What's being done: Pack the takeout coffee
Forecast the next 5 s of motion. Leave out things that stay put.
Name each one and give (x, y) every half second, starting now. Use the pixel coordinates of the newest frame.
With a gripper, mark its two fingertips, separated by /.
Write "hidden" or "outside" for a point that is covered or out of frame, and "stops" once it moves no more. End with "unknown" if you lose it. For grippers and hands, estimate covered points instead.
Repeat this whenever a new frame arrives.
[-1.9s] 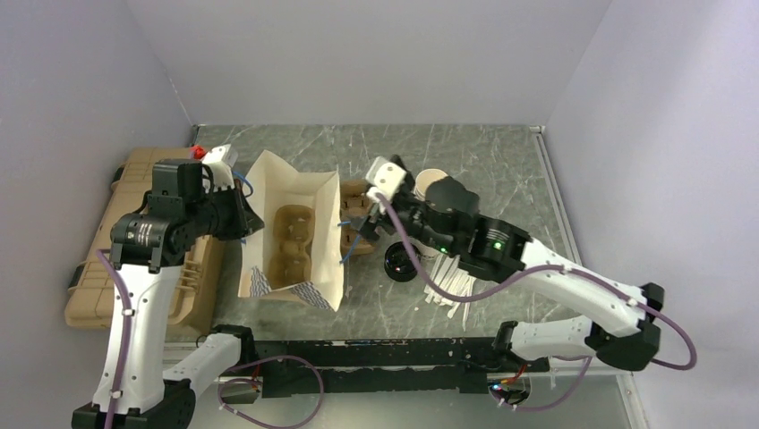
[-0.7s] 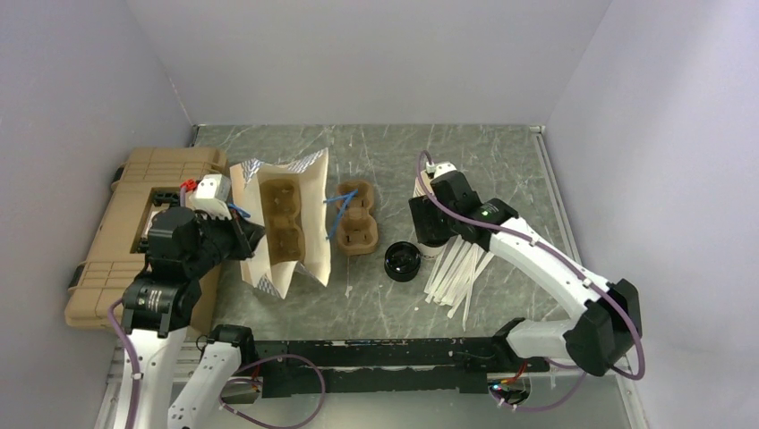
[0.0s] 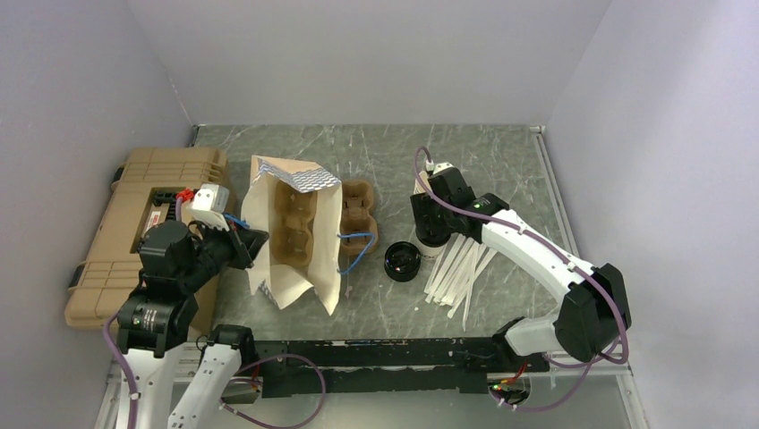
white coffee cup with black lid: (431, 238) (431, 237) (430, 236) (428, 228) (423, 210) (419, 193) (363, 207) (318, 232) hidden hidden hidden
robot's right gripper: (420, 229)/(449, 223) (421, 228)/(446, 223) (419, 227)/(445, 222) (419, 228)/(444, 222) (423, 220)/(449, 213) (428, 197)/(451, 180) (400, 202)/(410, 173) (317, 245)/(332, 209) (304, 252)/(320, 220) (288, 259)/(303, 229) (287, 267)/(300, 239)

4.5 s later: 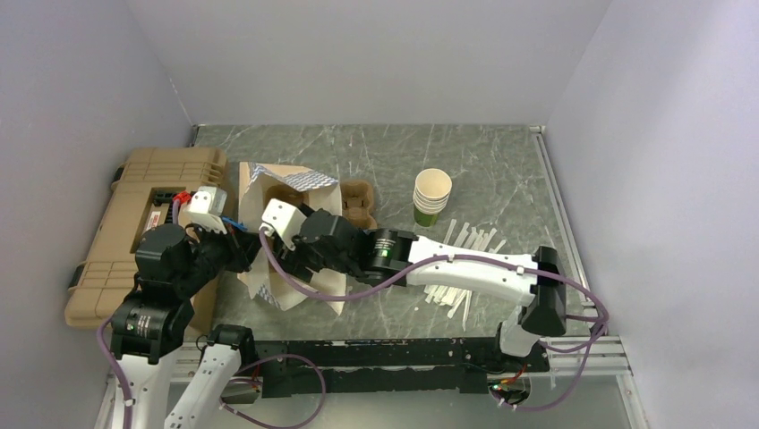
paper bag with blue handles: (292, 236) (295, 235) (298, 235) (302, 233) (305, 233) (305, 235) (310, 247) (312, 263) stops
brown pulp cup carrier: (291, 226) hidden hidden hidden (308, 219) (306, 218) (310, 243) (311, 267) stops
robot's left gripper: (265, 236)/(265, 236) (265, 236)/(265, 236) (267, 236)/(267, 236) (268, 240)/(268, 240) (268, 240)/(268, 240) (268, 235)/(268, 235) (281, 244)/(281, 244) (284, 271)/(284, 271) (278, 273)/(278, 273) stops
robot's right gripper: (286, 260)/(301, 230) (288, 267)/(302, 239) (290, 258)/(305, 233) (302, 248)/(320, 223) (305, 245)/(322, 220) (303, 251)/(319, 226) (316, 273)/(328, 245) (318, 294)/(328, 266) (311, 297)/(320, 271) stops

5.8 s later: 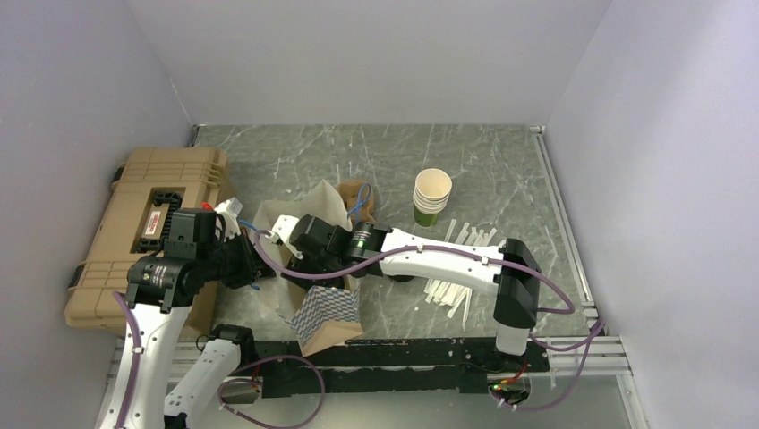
paper bag with blue handles: (307, 268) (308, 268) (306, 259) (295, 239) (290, 238) (295, 230) (293, 232) (300, 242) (304, 245) stops
brown pulp cup carrier: (313, 269) (316, 267) (315, 257) (307, 236) (304, 229) (304, 222) (296, 233) (298, 254) (311, 255) (312, 267) (312, 267)
white coffee cup with black lid: hidden hidden (320, 275) (308, 256) (304, 254) (305, 246) (297, 260) (301, 276) (309, 272) stops
robot's left gripper: (274, 273)/(274, 273) (274, 272)/(274, 272) (274, 263)/(274, 263) (265, 243)/(265, 243) (263, 235)/(263, 235) (265, 229)/(265, 229) (265, 219)/(265, 219) (278, 226)/(278, 226) (283, 231)/(283, 231) (272, 239)/(282, 235) (261, 229)/(280, 223)
robot's right gripper: (312, 285)/(328, 253) (311, 263)/(331, 230) (320, 245)/(339, 217) (368, 231)/(389, 196) (381, 243)/(403, 212) (396, 243)/(419, 214) (399, 245)/(424, 218) (409, 244)/(439, 225) (425, 247)/(456, 234) (437, 252)/(467, 245) (445, 255)/(476, 255)

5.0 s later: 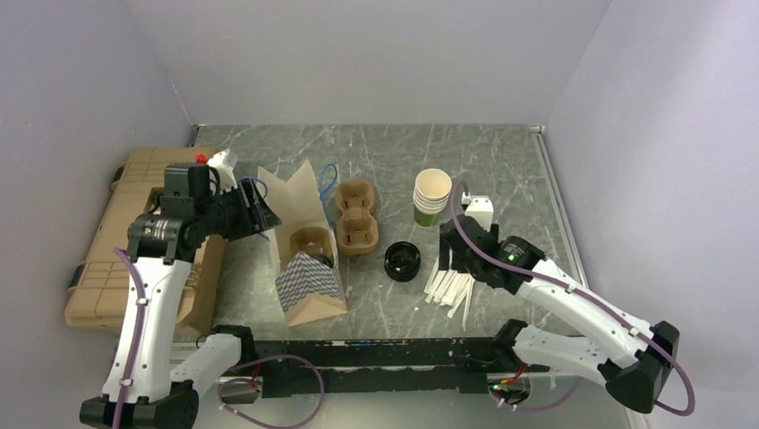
white wrapped straw: (471, 287) (471, 287) (471, 286) (471, 286) (471, 286) (469, 284) (469, 275) (470, 244) (455, 198) (405, 185) (351, 172)
robot's left gripper: (260, 227)/(279, 221) (252, 218)/(275, 214) (258, 225)/(281, 223) (257, 225)/(283, 224) (255, 225)/(283, 223) (255, 224)/(283, 223) (255, 224)/(283, 223) (262, 221)/(289, 223) (292, 211)/(306, 218) (308, 191)/(313, 196) (344, 192)/(341, 198)
robot's right gripper: (446, 255)/(476, 256) (467, 261)/(485, 266) (473, 257)/(483, 261) (476, 255)/(482, 258) (473, 255)/(478, 257) (475, 258)/(475, 258) (483, 249)/(483, 249) (488, 207)/(488, 207) (470, 154)/(470, 154) (398, 145)/(398, 145) (353, 122)/(353, 122)

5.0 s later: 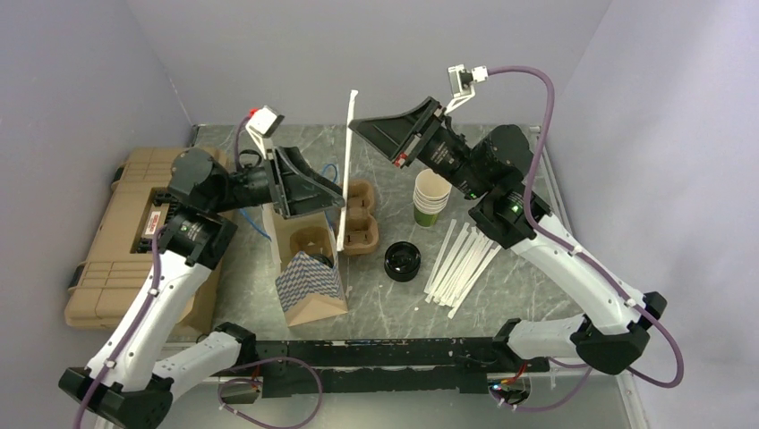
white wrapped straw: (346, 171) (348, 166) (351, 170) (347, 186) (341, 195) (332, 186) (292, 186) (291, 198) (299, 212) (319, 232) (318, 231)
robot's left gripper: (347, 194)/(343, 200) (358, 203)/(357, 206) (359, 208)/(359, 208) (350, 230)/(350, 230) (348, 238)/(348, 239) (293, 207)/(313, 222) (246, 226)/(273, 234) (229, 244)/(257, 251) (229, 249)/(256, 256) (233, 249)/(260, 255) (232, 241)/(268, 247)
robot's right gripper: (352, 121)/(352, 121) (354, 114)/(354, 114) (366, 125)/(371, 123) (359, 136)/(370, 130) (343, 144)/(343, 144) (325, 137)/(325, 137) (275, 144)/(275, 144) (276, 161)/(277, 161) (272, 163)/(291, 152) (286, 156)/(312, 142) (338, 162)/(373, 143)

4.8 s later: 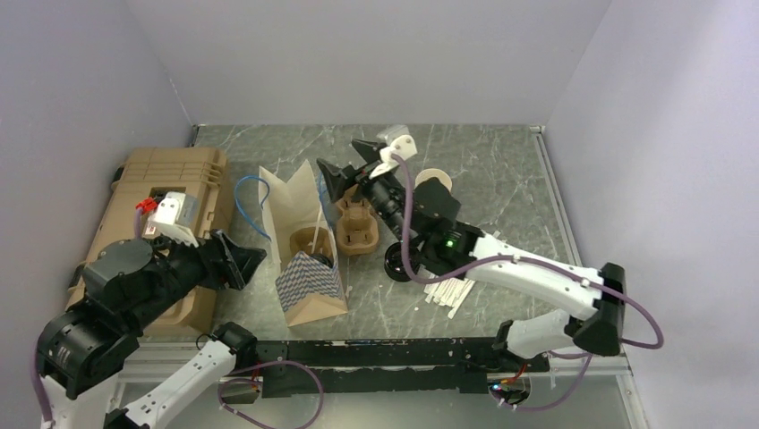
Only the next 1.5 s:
robot's left gripper: (234, 244)/(265, 249) (231, 234)/(270, 239) (229, 226)/(269, 231) (221, 227)/(261, 232)
robot's right gripper: (318, 159)/(351, 141) (379, 179)/(415, 163) (427, 210)/(463, 199) (449, 229)/(484, 222)

